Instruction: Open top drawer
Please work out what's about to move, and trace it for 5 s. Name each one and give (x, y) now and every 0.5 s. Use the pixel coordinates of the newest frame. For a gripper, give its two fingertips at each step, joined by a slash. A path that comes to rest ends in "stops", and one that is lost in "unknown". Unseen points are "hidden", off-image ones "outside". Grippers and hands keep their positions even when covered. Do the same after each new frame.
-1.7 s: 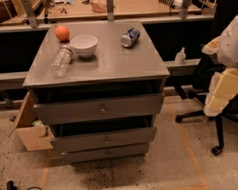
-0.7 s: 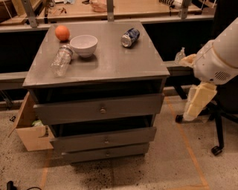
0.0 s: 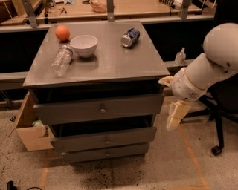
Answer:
gray wooden top drawer: (100, 91) (100, 91) (100, 91) (100, 91) (100, 91) (100, 91) (100, 91) (100, 97) (100, 102) stops
robot gripper with yellow fingers: (159, 82)/(170, 129) (147, 89)/(160, 134) (139, 90)/(153, 133) (134, 89)/(147, 129) (129, 88)/(141, 124) (129, 91)/(138, 121) (129, 94)/(135, 117) (133, 106)/(137, 114) (136, 110)/(140, 115) (138, 110)/(141, 113) (138, 107)/(143, 117)

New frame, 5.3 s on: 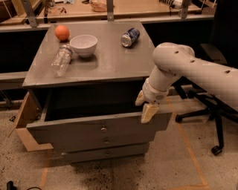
gray wooden top drawer: (100, 104) (100, 104) (100, 104) (100, 104) (100, 104) (100, 104) (100, 104) (101, 105) (101, 108) (101, 112) (102, 119)
robot gripper with yellow fingers: (137, 104)/(144, 122) (138, 109)/(141, 114) (136, 109)/(138, 110) (133, 107)/(135, 109) (128, 105)/(130, 107) (125, 108)/(127, 109) (122, 113)/(123, 115) (120, 115)/(122, 118) (122, 120)/(124, 122) (123, 124)/(125, 126) (126, 132)/(128, 135)

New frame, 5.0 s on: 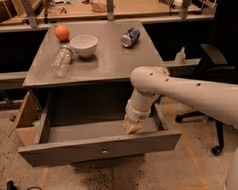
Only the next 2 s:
gray wooden top drawer: (102, 119) (102, 125) stops
robot gripper with yellow fingers: (126, 132)/(128, 135) (127, 139)/(129, 141) (129, 137)/(131, 140) (139, 124)/(141, 126) (152, 109)/(154, 111)

